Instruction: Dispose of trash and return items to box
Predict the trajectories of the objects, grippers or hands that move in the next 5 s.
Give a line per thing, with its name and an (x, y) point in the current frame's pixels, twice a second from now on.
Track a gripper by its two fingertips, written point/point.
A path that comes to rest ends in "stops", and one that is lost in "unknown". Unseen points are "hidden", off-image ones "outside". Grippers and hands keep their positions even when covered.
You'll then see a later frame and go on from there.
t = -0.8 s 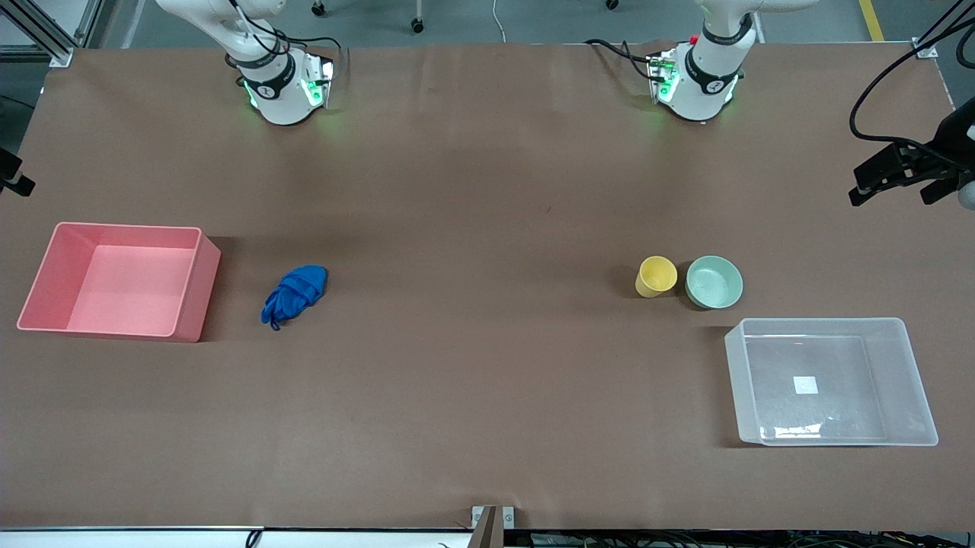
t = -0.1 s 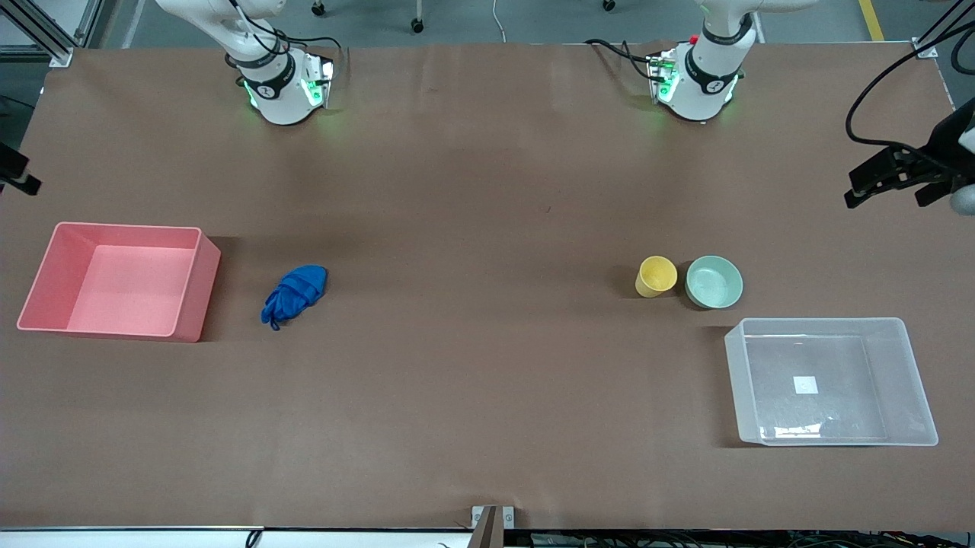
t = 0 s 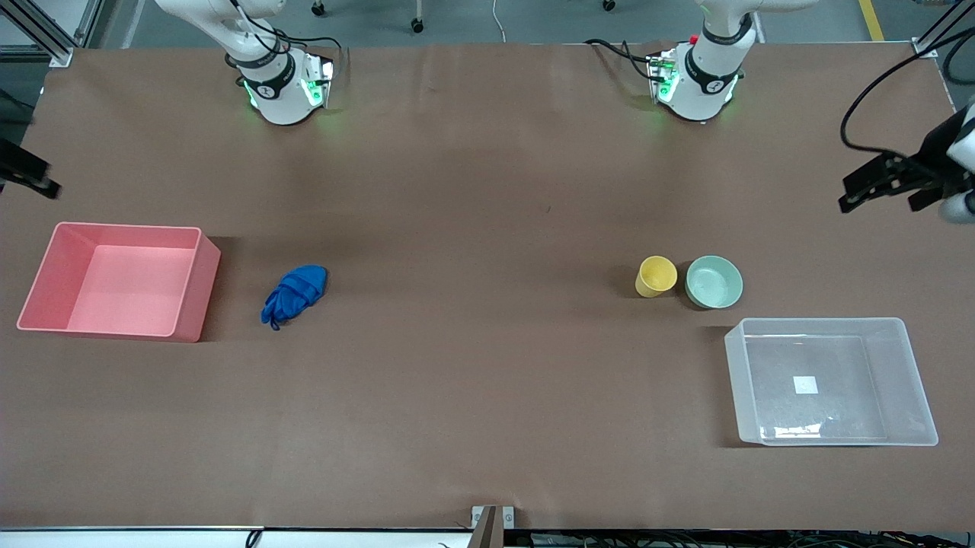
blue crumpled cloth: (296, 294) (296, 294) (296, 294) (296, 294) (253, 280) (207, 272) (183, 276) (160, 281) (149, 283) stops
mint green bowl: (713, 282) (713, 282) (713, 282) (713, 282) (715, 286) (731, 308) (758, 341) (785, 374) (798, 390) stops
robot's left gripper: (845, 207)/(908, 206) (779, 262)/(829, 261) (731, 277)/(773, 276) (718, 292)/(755, 290) (724, 294)/(739, 293) (762, 281)/(763, 281) (821, 328)/(822, 328) (830, 384)/(832, 384) (826, 393)/(849, 393) (759, 318)/(808, 322) (666, 272)/(707, 280)
robot's right gripper: outside/(55, 193) (168, 270)/(218, 272) (254, 294)/(294, 297) (279, 303)/(298, 304) (266, 293)/(273, 294) (104, 265)/(111, 266) (113, 280)/(120, 280) (103, 291)/(134, 291) (60, 266)/(113, 275) (4, 193)/(64, 206) outside/(34, 195)

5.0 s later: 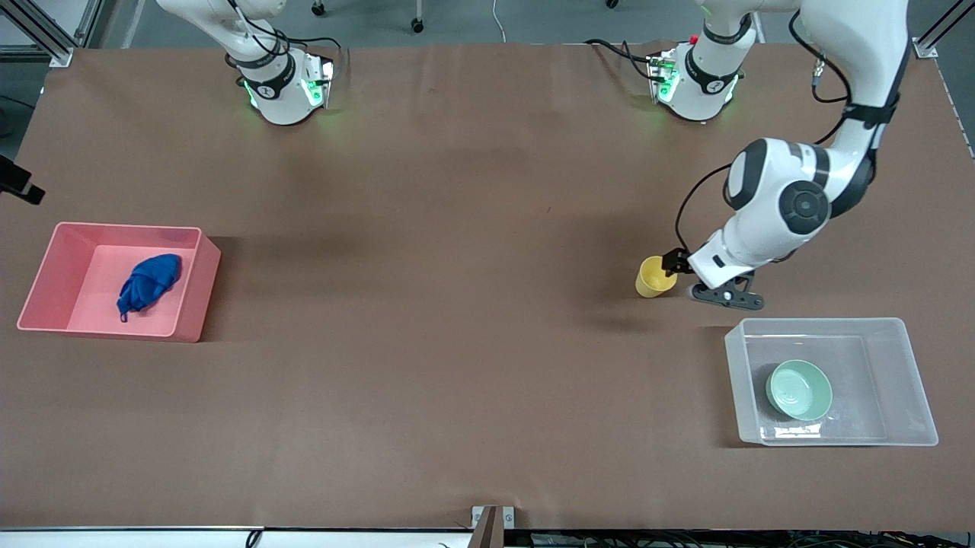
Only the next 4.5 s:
yellow cup: (655, 276) (681, 289) (706, 303) (732, 316) (810, 366) (804, 375) stops
robot's left gripper: (669, 273)/(710, 281) (654, 275)/(678, 280) (665, 289)/(666, 289) (748, 324)/(750, 324) (828, 373)/(830, 373) (811, 383)/(821, 384) (845, 364)/(894, 367) (873, 263)/(931, 265) (911, 217)/outside (905, 204)/(973, 206)

